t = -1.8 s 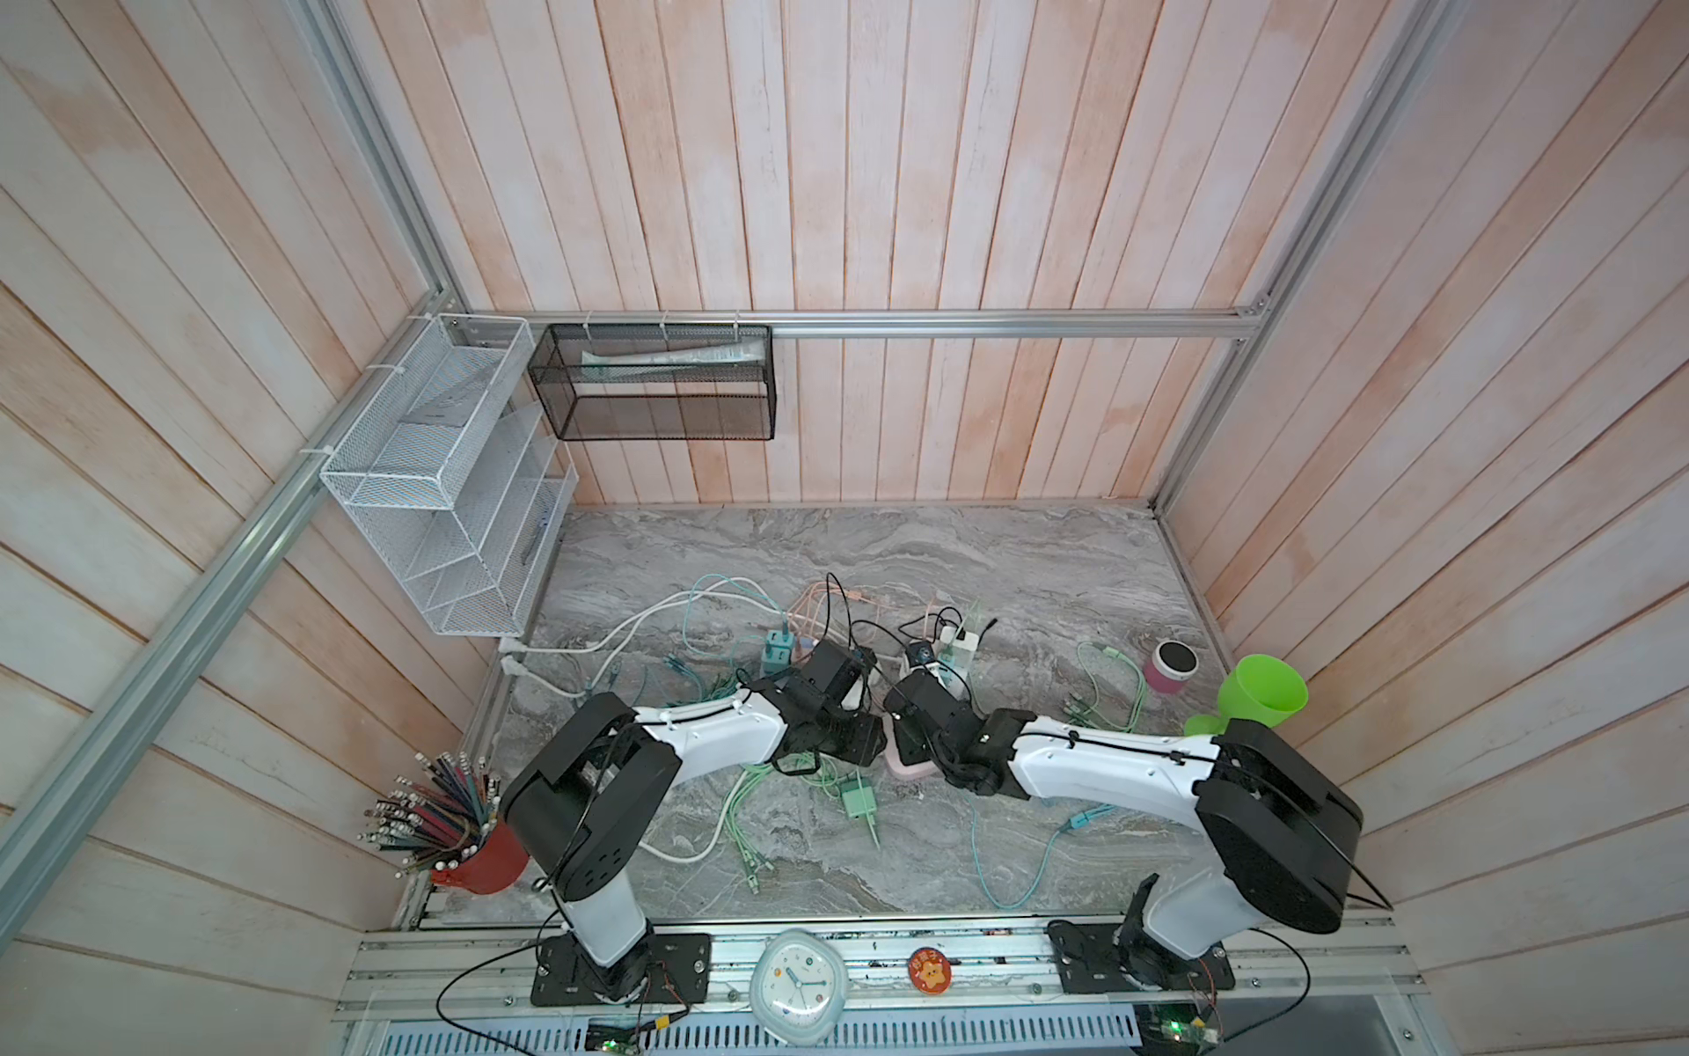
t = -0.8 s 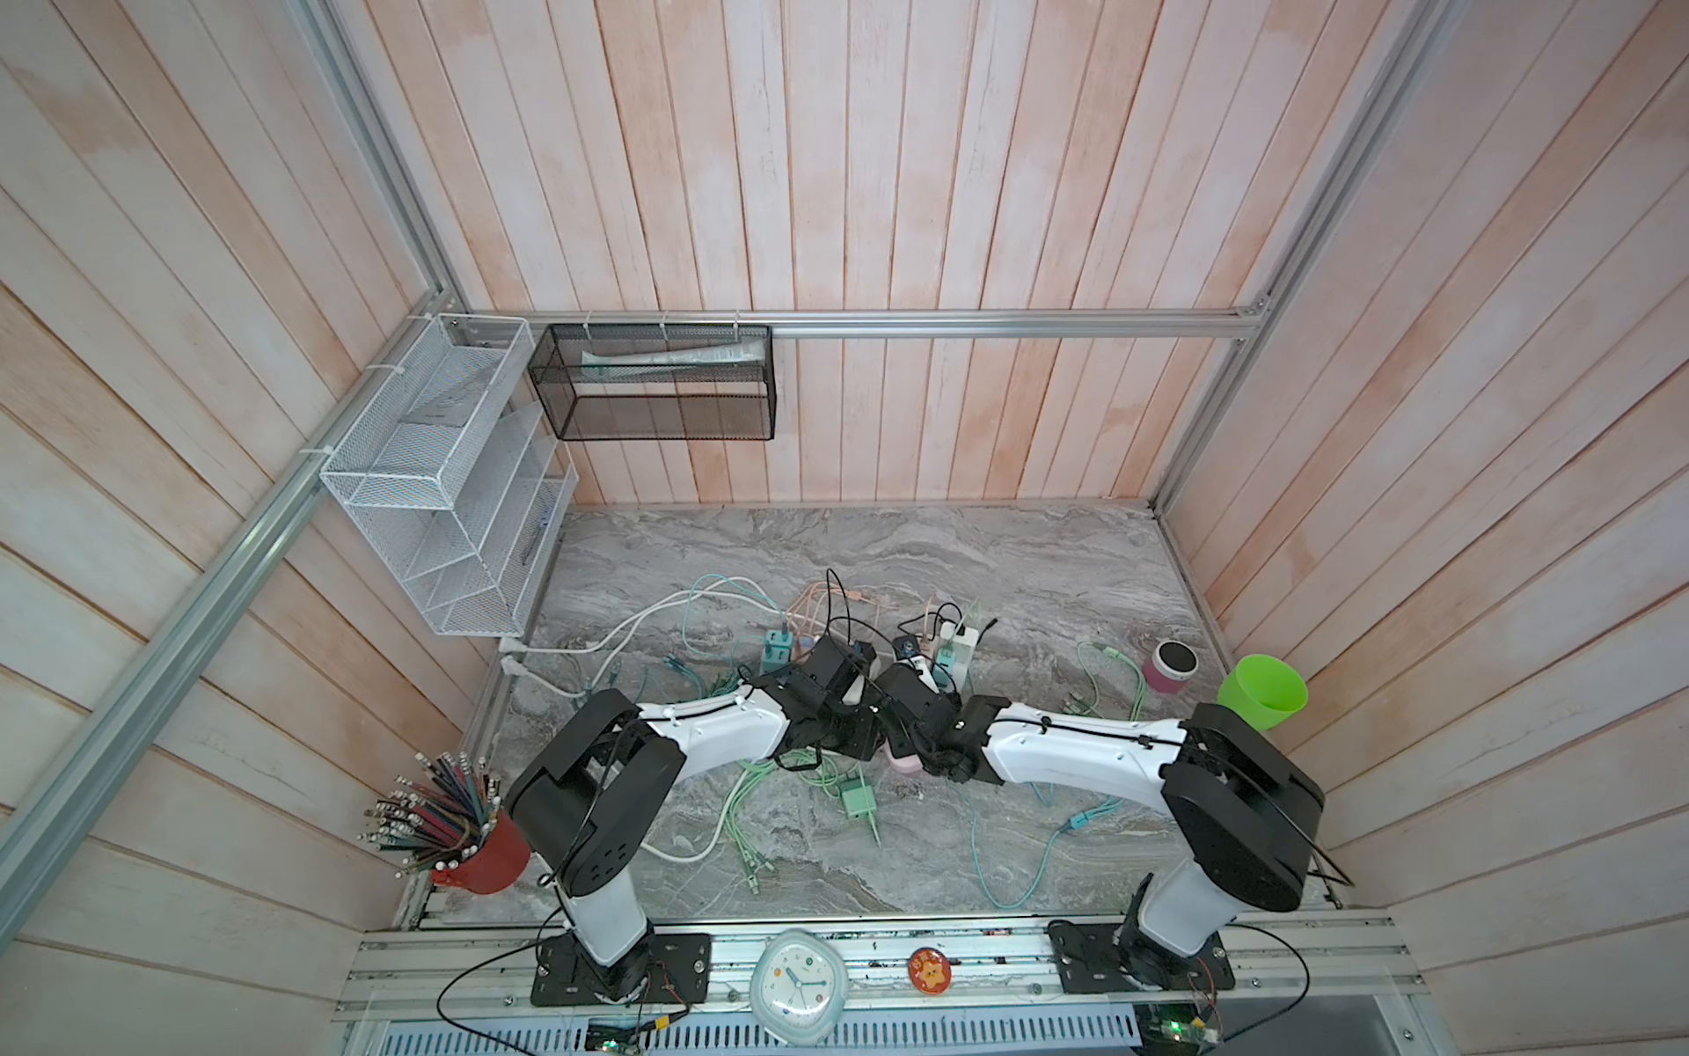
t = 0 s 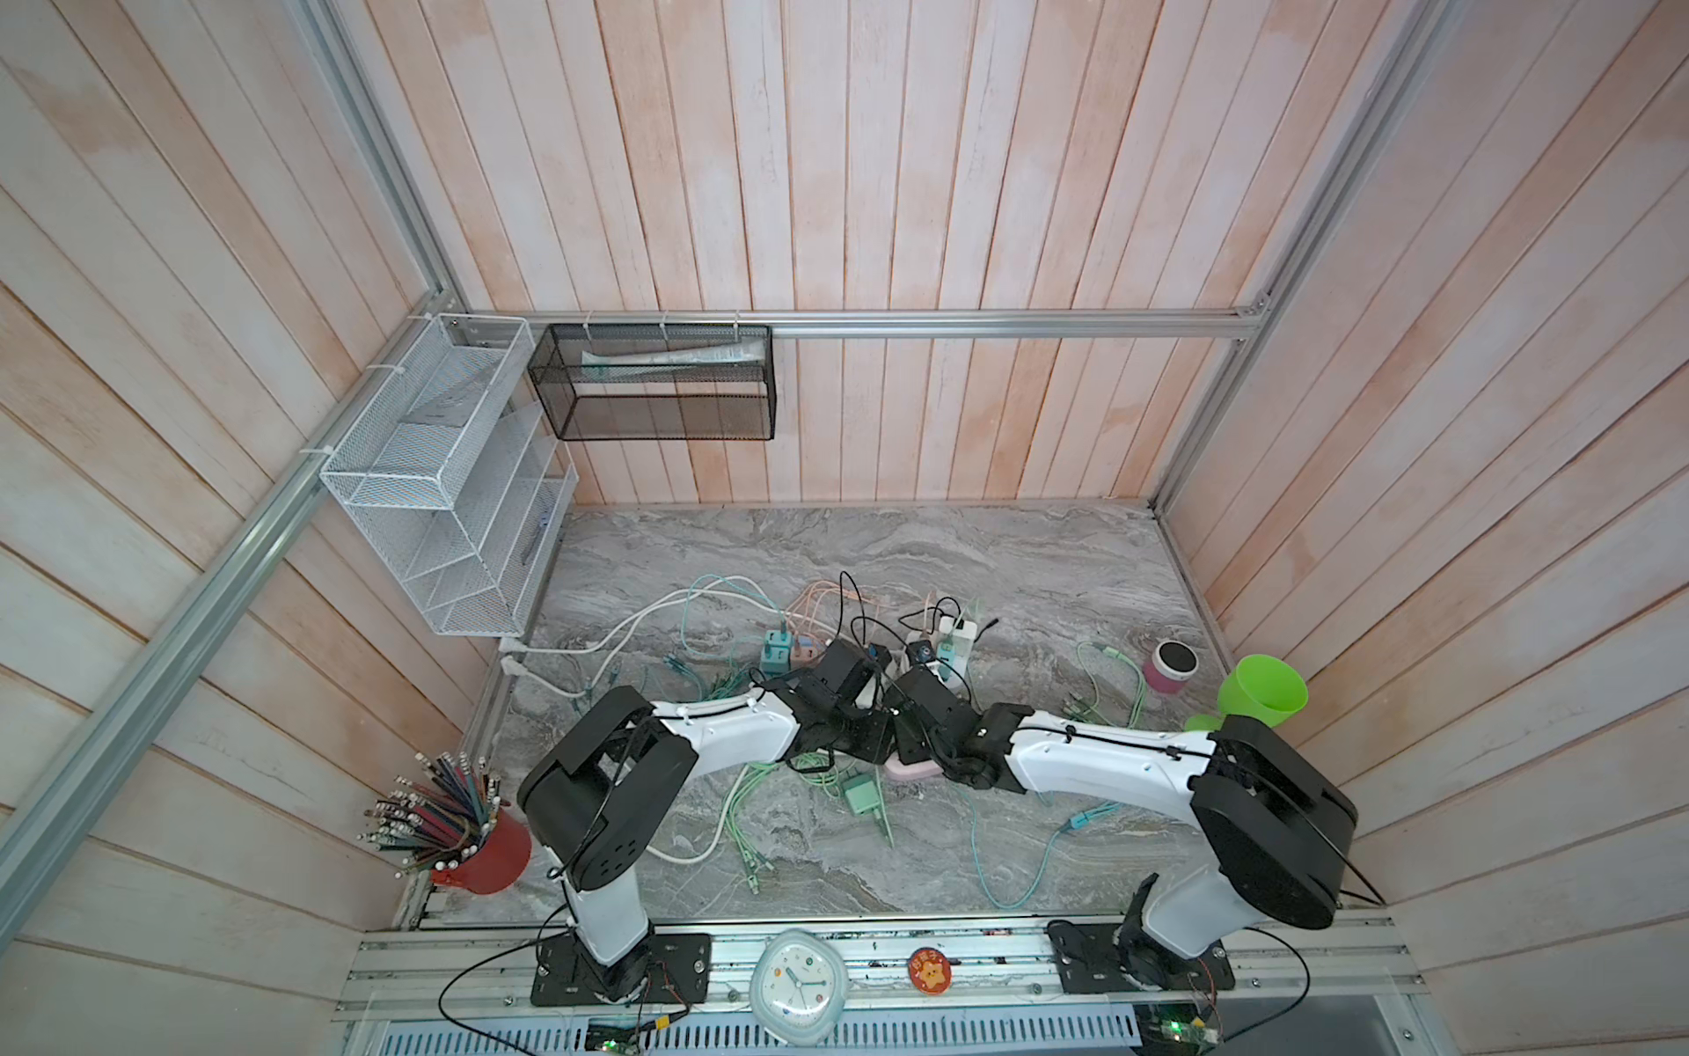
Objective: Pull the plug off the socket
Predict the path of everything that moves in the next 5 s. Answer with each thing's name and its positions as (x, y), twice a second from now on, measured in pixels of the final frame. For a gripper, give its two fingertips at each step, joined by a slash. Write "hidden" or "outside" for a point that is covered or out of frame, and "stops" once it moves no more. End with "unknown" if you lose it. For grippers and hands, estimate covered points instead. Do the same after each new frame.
left gripper: (887, 758)/(897, 729) (889, 760)/(900, 731) (892, 760)/(902, 731) (890, 758)/(900, 729) (894, 762)/(904, 735) (888, 770)/(898, 739) (875, 763)/(888, 728) (848, 769)/(861, 732) stops

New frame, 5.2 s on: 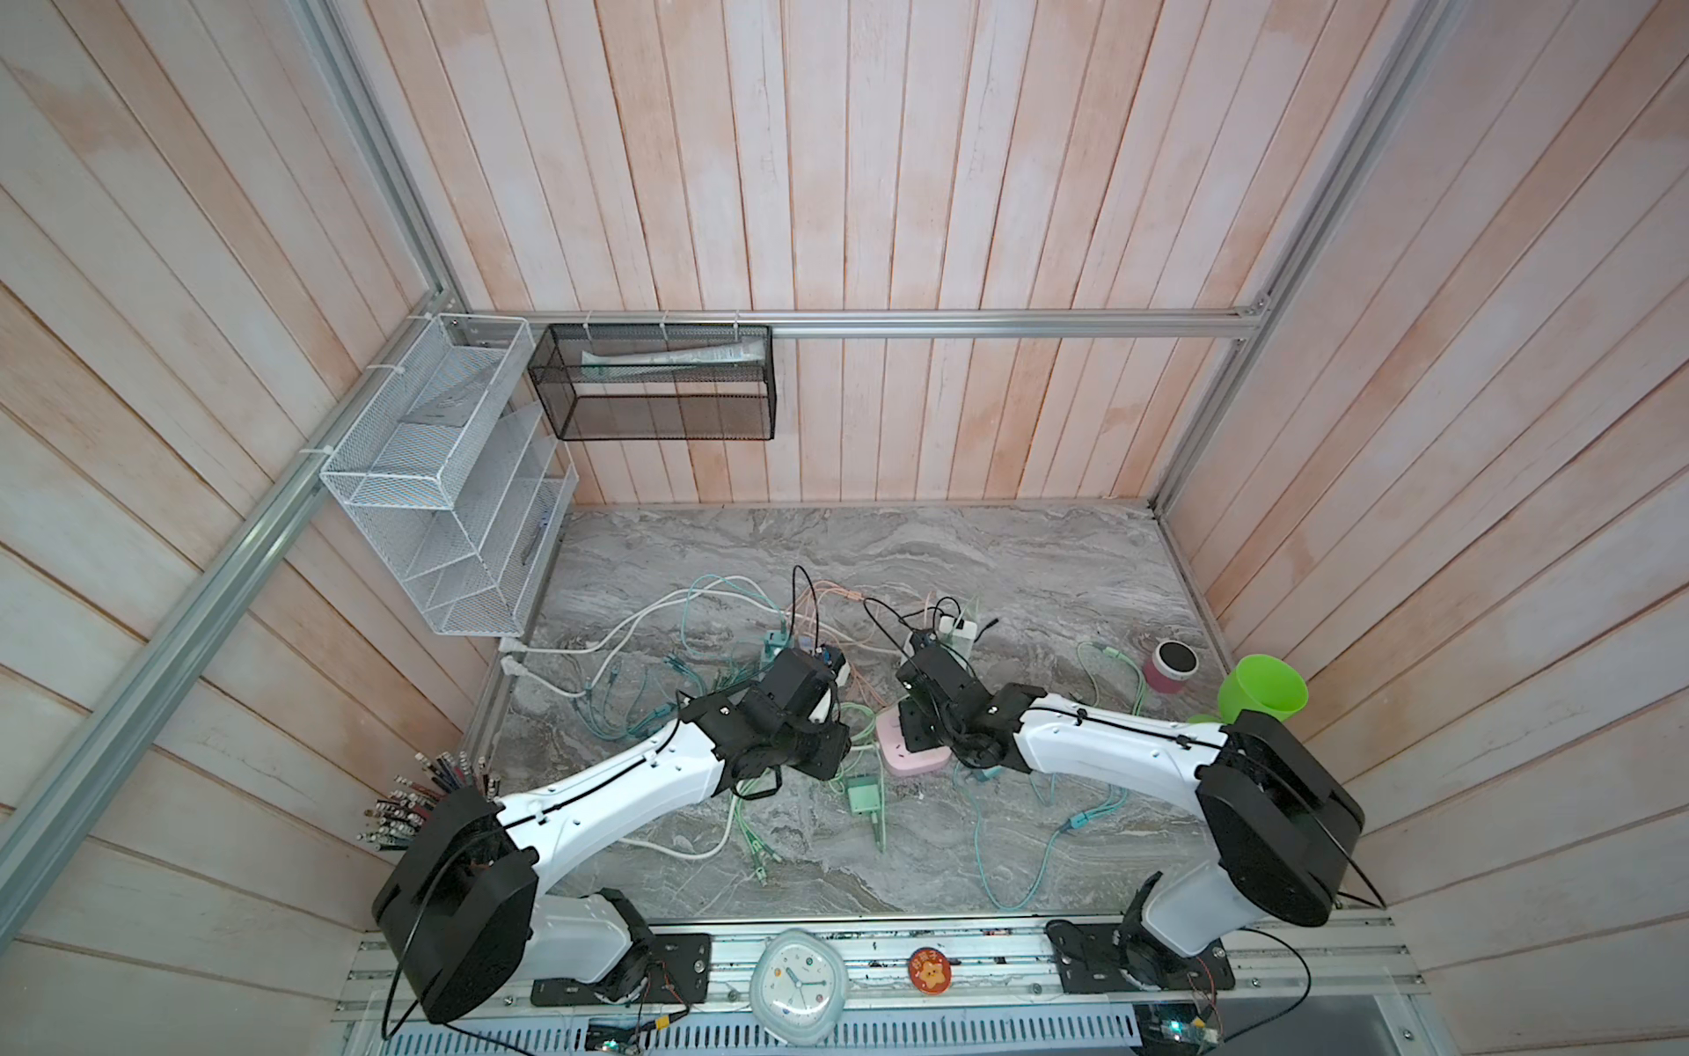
left gripper: (834, 774)/(850, 739) (844, 784)/(860, 754) (857, 779)/(871, 750) (869, 769)/(882, 740) (873, 762)/(886, 733) (876, 760)/(889, 731) (877, 758)/(890, 727) stops

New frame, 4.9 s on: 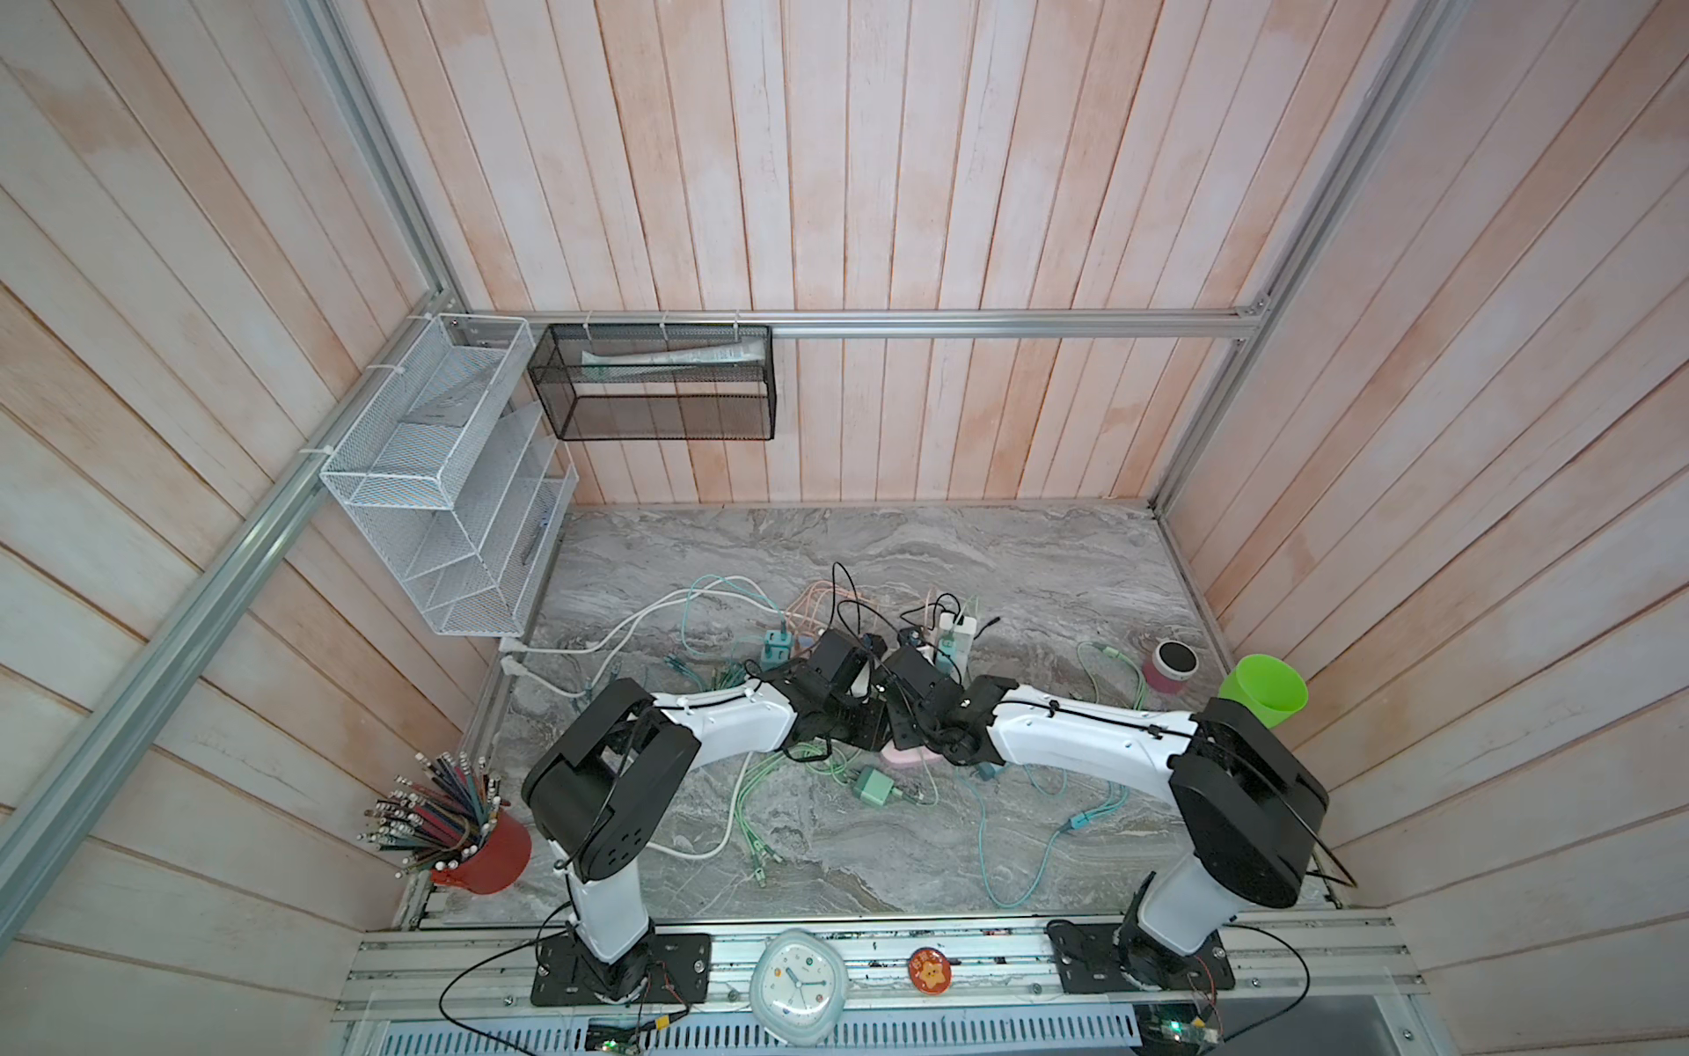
right gripper: (900, 744)/(895, 715) (907, 743)/(902, 714) (911, 742)/(906, 713) (918, 740)/(913, 712) (912, 736)/(907, 709) (907, 733)/(902, 706) (909, 731)/(904, 705) (914, 728)/(908, 703) (918, 726)/(914, 703) (937, 734)/(936, 710) (953, 740)/(953, 716)

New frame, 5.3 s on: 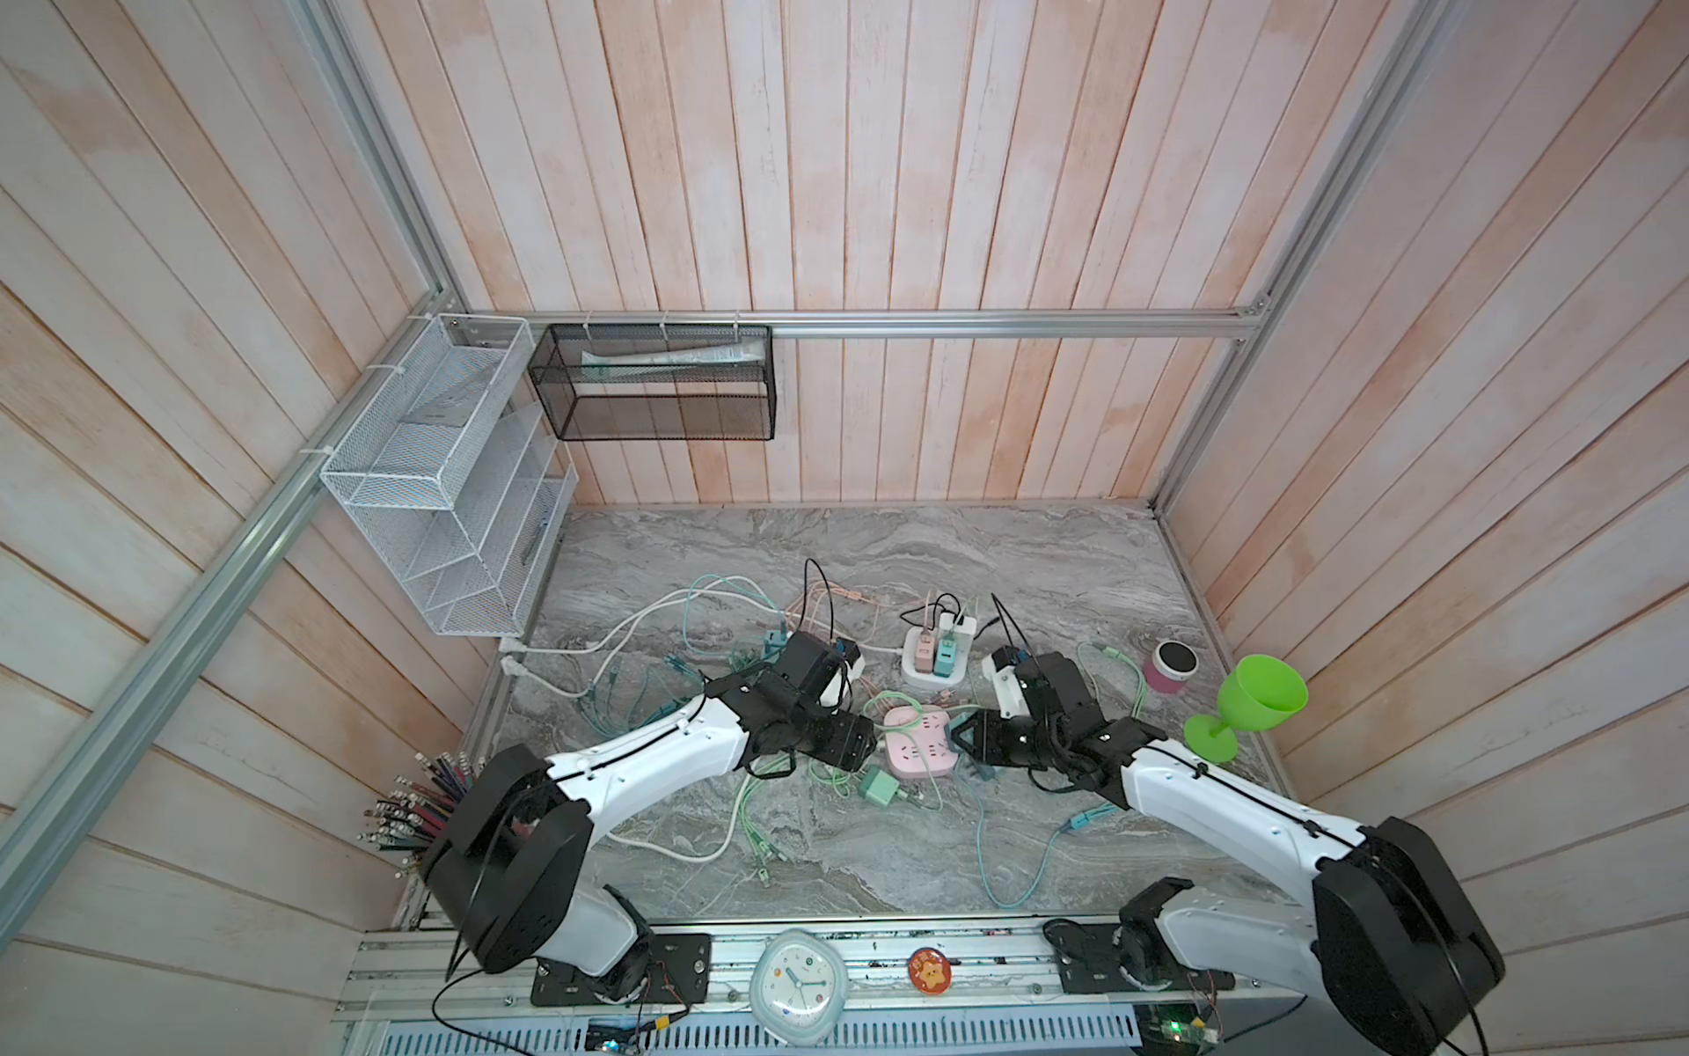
left gripper: (863, 766)/(876, 731) (846, 747)/(861, 711) (836, 738)/(853, 701) (818, 727)/(833, 689) (793, 705)/(802, 665) (783, 682)/(787, 645) (780, 664)/(782, 630) (773, 659)/(776, 628) stops
right gripper: (958, 742)/(958, 718) (969, 749)/(973, 724) (974, 749)/(979, 723) (953, 728)/(951, 702) (908, 698)/(895, 672) (858, 680)/(846, 658) (819, 671)/(811, 655) (809, 670)/(801, 654) stops

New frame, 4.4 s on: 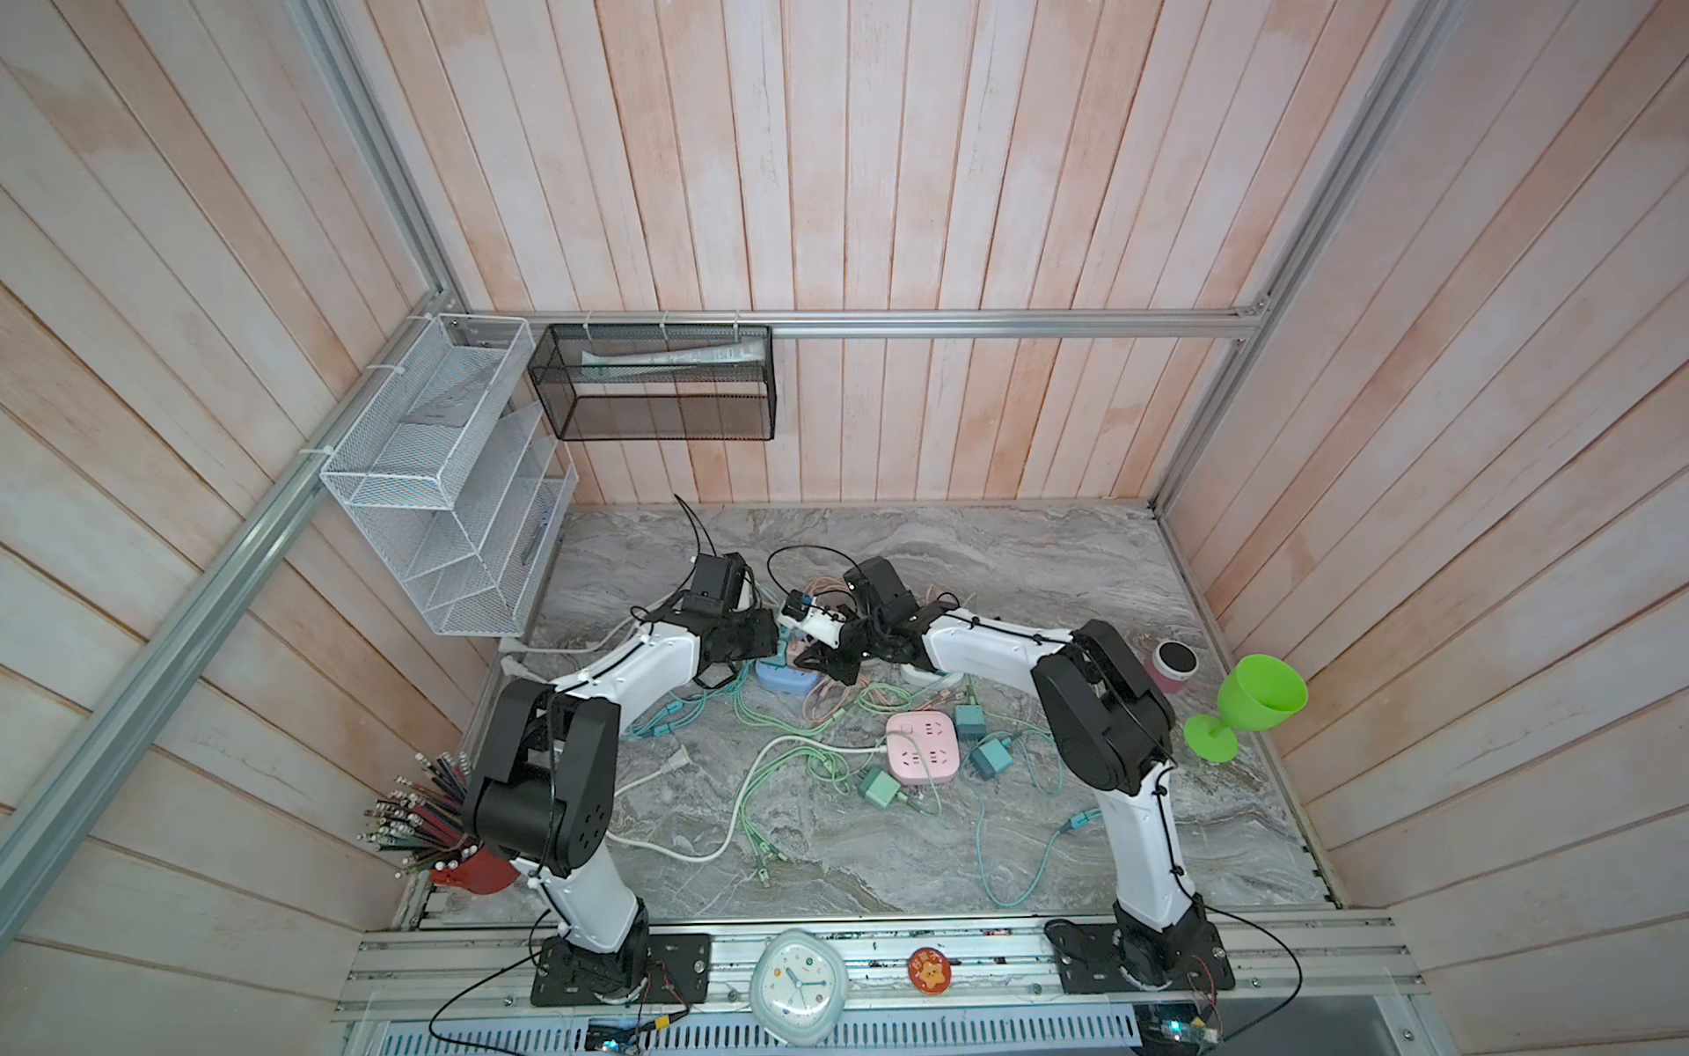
pink plug: (802, 652) (805, 648) (808, 645) (813, 641) (825, 639) (837, 636) (840, 644) (843, 650) (844, 652) (844, 652) hidden
left gripper: (773, 652)/(776, 623) (776, 649)/(778, 620) (779, 646)/(780, 617) (780, 646)/(781, 617) (777, 656)/(778, 626) (773, 665)/(776, 634) (778, 667)/(779, 634) (781, 678)/(782, 643) (782, 699)/(785, 663) stops
right gripper: (802, 668)/(797, 649) (805, 663)/(798, 645) (808, 658)/(799, 640) (813, 653)/(802, 635) (825, 647)/(815, 630) (837, 642)/(826, 626) (842, 650)/(831, 634) (848, 642)/(837, 626) (848, 622)/(836, 605) (822, 646)/(813, 630) (809, 665)/(801, 649)

